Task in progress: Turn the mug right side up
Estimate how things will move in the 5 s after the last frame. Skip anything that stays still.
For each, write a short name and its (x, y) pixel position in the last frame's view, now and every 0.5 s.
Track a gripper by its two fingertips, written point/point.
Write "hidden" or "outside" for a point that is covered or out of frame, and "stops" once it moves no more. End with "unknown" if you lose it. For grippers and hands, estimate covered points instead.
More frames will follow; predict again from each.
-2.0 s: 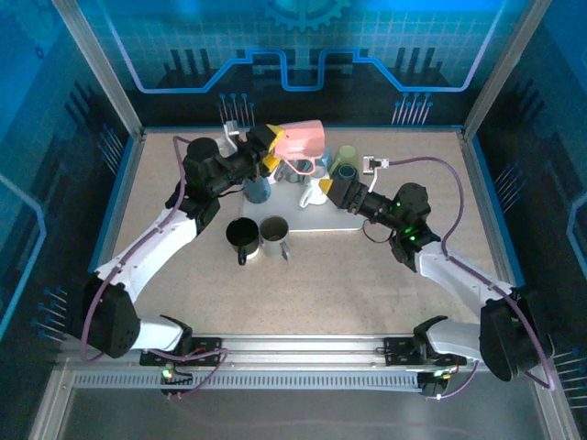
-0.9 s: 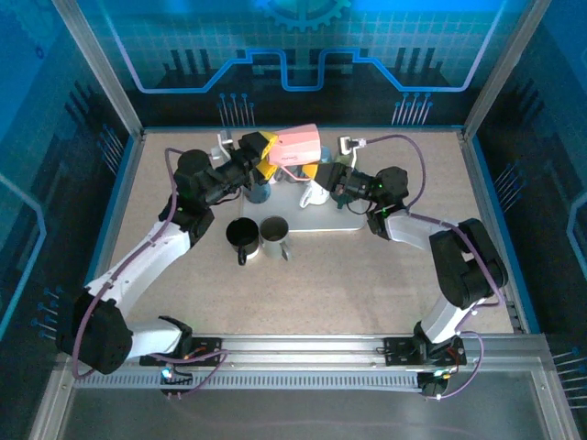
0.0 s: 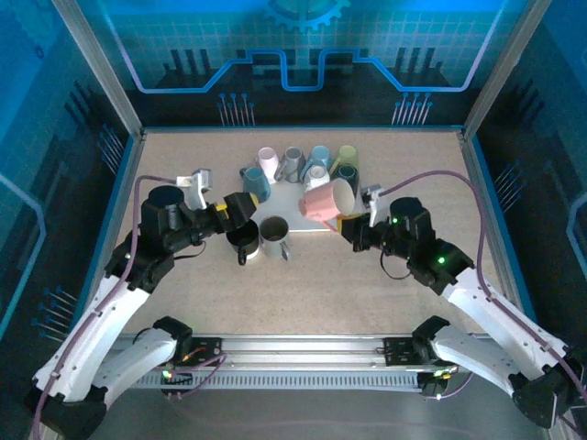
pink mug: (327, 201) (330, 235) (327, 245) (311, 241) (306, 237) stops
robot's left gripper: (234, 206)/(256, 198) (229, 222)/(256, 220) (229, 222)/(256, 223) (228, 222)/(256, 223) (229, 223)/(256, 223) (230, 223)/(257, 224) (230, 224)/(257, 225) (230, 224)/(257, 225) (229, 224)/(256, 225) (232, 224)/(260, 224) (276, 202)/(310, 210)
robot's right gripper: (340, 221)/(342, 220) (343, 256)/(345, 255) (337, 256)/(339, 255) (320, 252)/(322, 250) (315, 248)/(317, 247) (313, 249)/(319, 246) (313, 249)/(319, 246) (311, 249)/(320, 245) (310, 249)/(321, 244) (305, 242)/(324, 234) (342, 231)/(361, 225)

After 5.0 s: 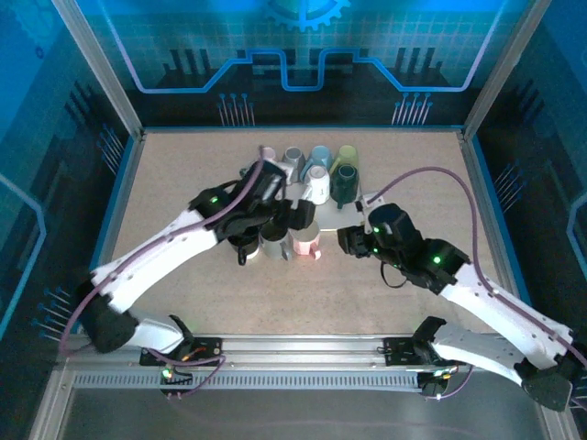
white mug: (316, 186) (316, 186) (316, 186) (315, 186) (312, 181) (301, 163) (294, 157) (295, 169) (296, 177) (304, 184) (341, 201)
robot's left gripper: (276, 201)/(311, 209) (295, 171)/(325, 185) (303, 167)/(330, 179) (305, 173)/(330, 184) (305, 176)/(324, 184) (288, 147)/(312, 153) (282, 161)/(298, 160) (281, 168)/(287, 167) (286, 176)/(291, 176) (281, 187)/(291, 187) (240, 205)/(265, 214)
robot's right gripper: (342, 231)/(361, 225) (358, 224)/(378, 219) (355, 226)/(376, 219) (347, 228)/(367, 222) (348, 229)/(367, 223) (354, 228)/(373, 224) (321, 218)/(335, 216) (311, 199)/(313, 196) (307, 198)/(306, 196) (307, 203)/(306, 203) (348, 217)/(350, 217)

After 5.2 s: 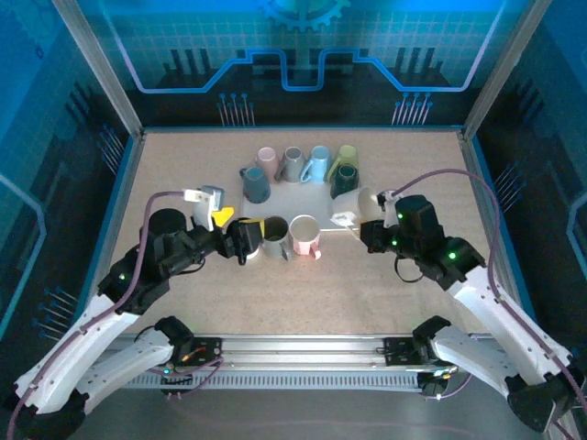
white mug: (356, 208) (348, 226) (341, 240) (338, 236) stops
robot's left gripper: (235, 210)/(263, 220) (239, 213)/(267, 223) (239, 214)/(266, 224) (239, 214)/(266, 225) (239, 214)/(266, 225) (243, 216)/(271, 225) (295, 205)/(328, 214) (326, 173)/(359, 179) (325, 174)/(356, 178) (329, 179)/(358, 182) (330, 180)/(353, 182)
robot's right gripper: (362, 228)/(365, 228) (359, 250)/(362, 249) (352, 252)/(355, 250) (348, 248)/(351, 246) (341, 249)/(351, 244) (338, 241)/(355, 233) (367, 222)/(387, 217) (387, 221)/(408, 219) (378, 223)/(399, 220) (372, 228)/(391, 225) (371, 228)/(391, 225)

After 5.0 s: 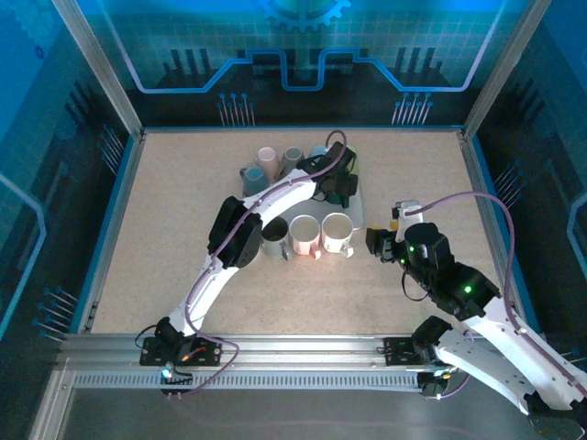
dark green mug: (340, 185) (325, 182) (309, 178) (293, 175) (303, 178) (312, 180) (332, 188) (376, 216) (378, 236) (372, 237) (370, 237)
robot's left gripper: (330, 180)/(353, 182) (316, 153)/(342, 154) (294, 170)/(309, 169) (291, 166)/(295, 175) (294, 165)/(298, 176) (292, 165)/(296, 180) (256, 173)/(273, 188) (242, 195)/(266, 209) (239, 198)/(265, 214) stops
robot's right gripper: (371, 228)/(391, 225) (374, 225)/(394, 223) (350, 214)/(363, 214) (323, 201)/(323, 204) (310, 197)/(307, 199) (303, 196)/(302, 197) (343, 206)/(344, 206) (392, 238)/(396, 237) (385, 253)/(389, 253) (379, 251)/(383, 251) (377, 253)/(380, 252)

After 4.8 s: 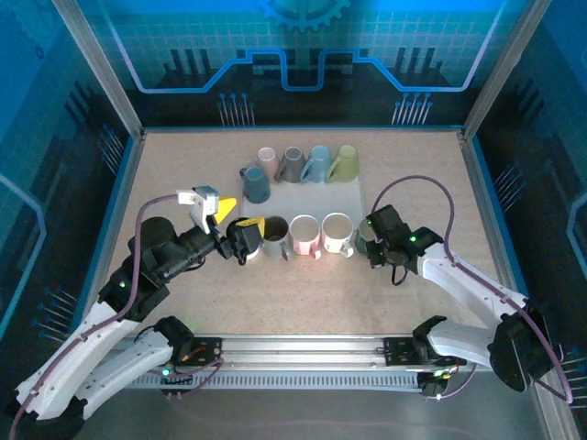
blue mug with red motif: (256, 184) (256, 184) (256, 184) (256, 184) (256, 184) (256, 184) (256, 184) (256, 184) (256, 185) (256, 187) (236, 177)
robot's left gripper: (237, 200)/(263, 217) (238, 202)/(264, 218) (238, 202)/(264, 218) (239, 202)/(265, 218) (245, 192)/(276, 196) (226, 179)/(257, 165) (233, 172)/(261, 154) (237, 183)/(262, 166) (242, 187)/(265, 171) (248, 188)/(264, 177) (226, 178)/(245, 167)
robot's right gripper: (377, 252)/(381, 251) (376, 253)/(380, 252) (371, 252)/(382, 249) (371, 248)/(390, 245) (368, 236)/(385, 234) (362, 232)/(378, 229) (358, 234)/(374, 232) (357, 235)/(373, 232) (355, 235)/(371, 232) (356, 235)/(371, 232) (360, 238)/(375, 236)

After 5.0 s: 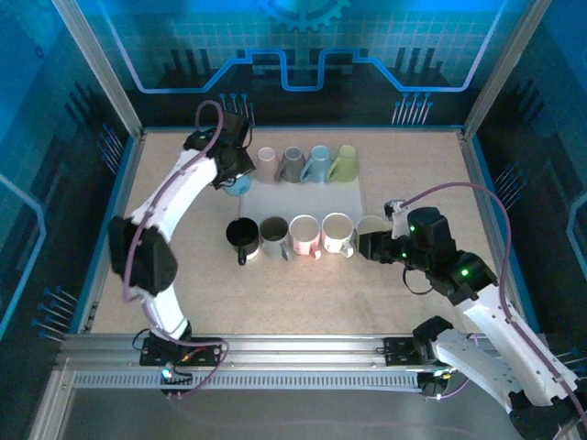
blue mug with red motif: (236, 177) (267, 164) (301, 224) (304, 224) (306, 231) (305, 231) (304, 229) (339, 201) (307, 248) (273, 273) (253, 280)
robot's left gripper: (226, 177)/(245, 166) (252, 165)/(275, 179) (294, 216)/(298, 240) (297, 219)/(298, 238) (301, 227)/(300, 245) (301, 228)/(299, 245) (299, 221)/(299, 247) (280, 201)/(292, 238) (219, 185)/(257, 203) (199, 194)/(237, 197) (201, 196)/(238, 196)
robot's right gripper: (360, 238)/(376, 236) (366, 225)/(381, 223) (356, 218)/(366, 223) (332, 221)/(335, 232) (326, 226)/(329, 236) (320, 231)/(322, 239) (321, 232)/(322, 235) (362, 211)/(363, 212) (339, 251)/(342, 248) (286, 285)/(288, 281) (268, 285)/(269, 281)

